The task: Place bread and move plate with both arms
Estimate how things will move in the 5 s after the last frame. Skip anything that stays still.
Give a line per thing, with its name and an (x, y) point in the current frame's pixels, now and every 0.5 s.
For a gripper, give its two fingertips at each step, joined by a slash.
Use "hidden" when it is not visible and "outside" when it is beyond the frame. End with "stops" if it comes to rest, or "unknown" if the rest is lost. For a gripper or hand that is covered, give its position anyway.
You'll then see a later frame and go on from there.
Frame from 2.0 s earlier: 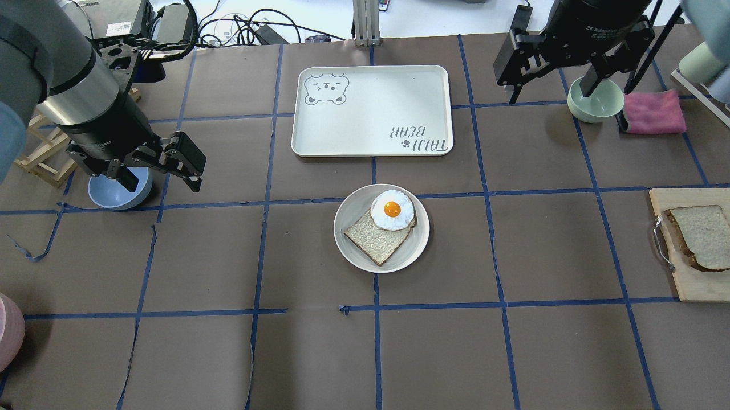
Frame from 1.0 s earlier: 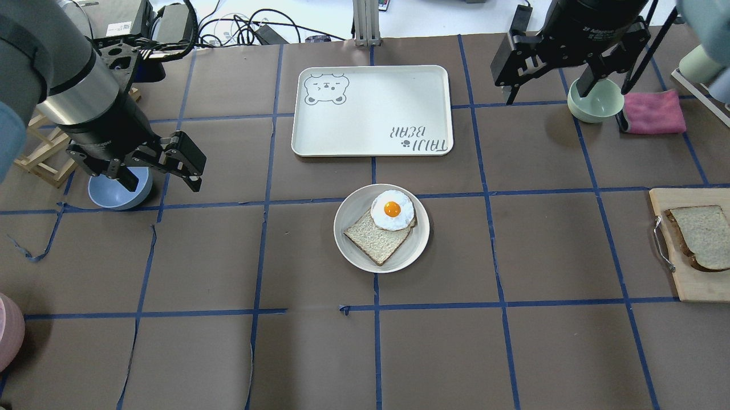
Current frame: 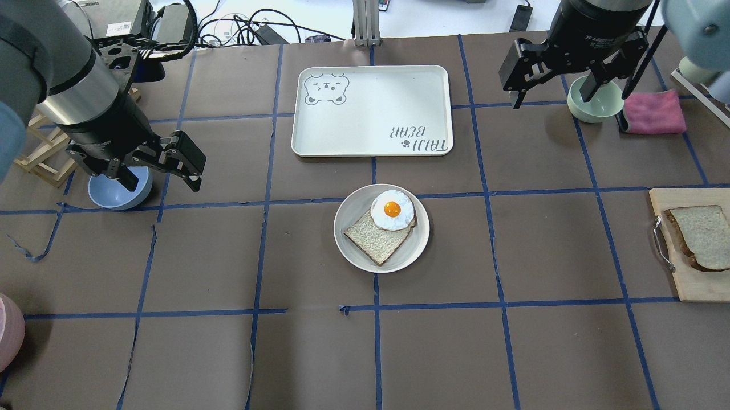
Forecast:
robot's right gripper: (516, 104)/(580, 98) (525, 107)/(590, 103) (531, 105)/(597, 101) (529, 102)/(595, 98) (528, 106)/(594, 101) (536, 107)/(601, 102) (623, 135)/(687, 133) (673, 182)/(729, 182) (669, 207)/(717, 207) (670, 218)/(714, 217) (675, 228)/(713, 227)

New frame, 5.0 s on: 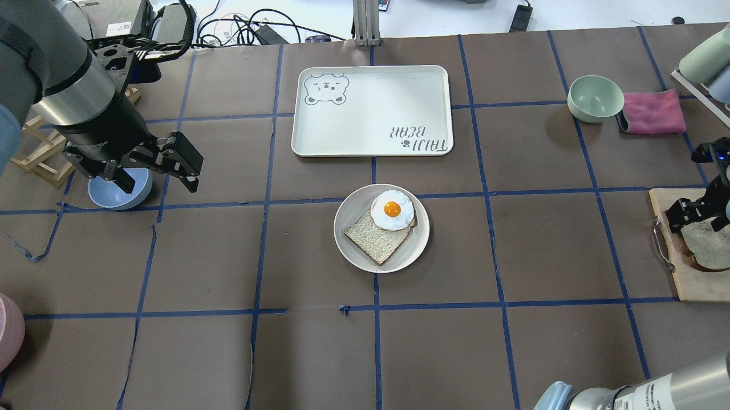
bread slice with dark crust: (707, 239) (715, 240) (720, 241) (723, 239) (723, 233) (710, 211) (678, 162) (582, 148) (474, 170) (419, 203) (396, 218)
robot's right gripper: (675, 228)/(713, 227) (685, 235)/(713, 233) (702, 238)/(708, 237) (708, 231)/(712, 230) (711, 219)/(712, 219) (714, 195)/(714, 195) (695, 144)/(696, 144) (577, 114)/(577, 114) (465, 146)/(466, 146) (407, 181)/(407, 181) (387, 197)/(388, 197)

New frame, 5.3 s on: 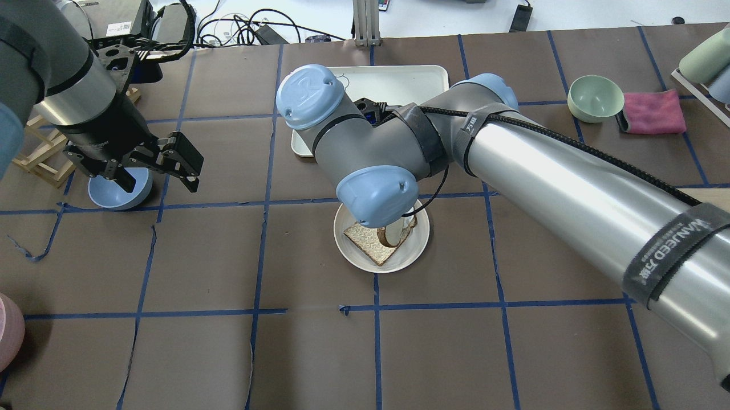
bread slice with dark crust: (395, 221) (398, 224) (387, 223) (380, 221) stops
robot's left gripper: (136, 188)/(194, 187) (136, 187)/(194, 187) (136, 187)/(194, 186) (141, 188)/(198, 187) (146, 183)/(201, 182) (175, 169)/(227, 169) (238, 173)/(284, 174) (285, 202)/(321, 202) (307, 220)/(333, 220) (320, 227)/(344, 226) (327, 230)/(349, 229)
robot's right gripper: (387, 198)/(388, 198) (389, 201)/(390, 201) (373, 203)/(374, 203) (361, 194)/(378, 197) (395, 145)/(441, 147) (468, 112)/(522, 107) (492, 111)/(551, 103) (493, 113)/(552, 105) stops

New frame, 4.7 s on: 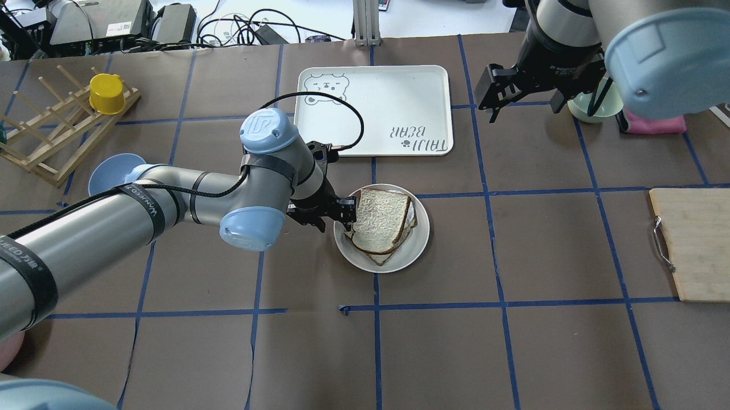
bread slice with dark crust: (380, 221) (381, 221) (378, 217) (374, 198) (361, 163) (353, 128) (355, 102) (365, 97) (370, 101) stops
round white plate: (381, 228) (383, 228) (381, 224) (376, 206) (364, 171) (356, 136) (360, 108) (370, 103) (375, 107) stops
bread slice with fried egg: (380, 231) (382, 231) (379, 228) (374, 209) (362, 174) (355, 138) (358, 110) (368, 105) (374, 109) stops
robot's left gripper: (325, 229)/(348, 227) (332, 231)/(345, 230) (336, 227)/(338, 227) (328, 207)/(329, 207) (319, 182)/(320, 182) (308, 140)/(310, 139) (317, 120)/(318, 120) (333, 117)/(334, 117) (336, 120)/(338, 119) (327, 117)/(342, 108) (284, 109)/(322, 96)

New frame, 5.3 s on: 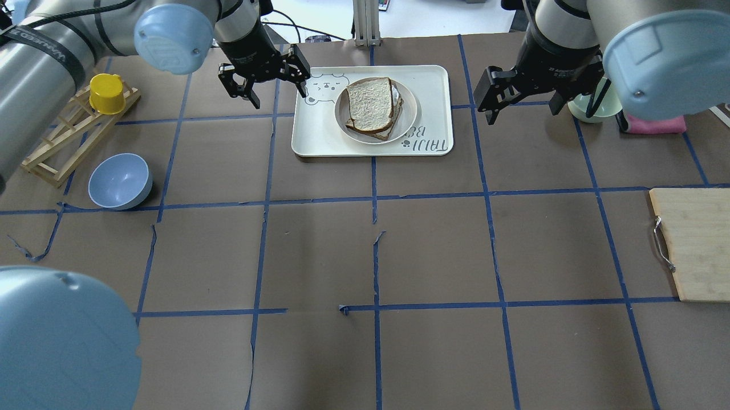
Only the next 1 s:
robot's left gripper: (259, 106)/(301, 95) (211, 123)/(262, 120) (191, 149)/(246, 145)

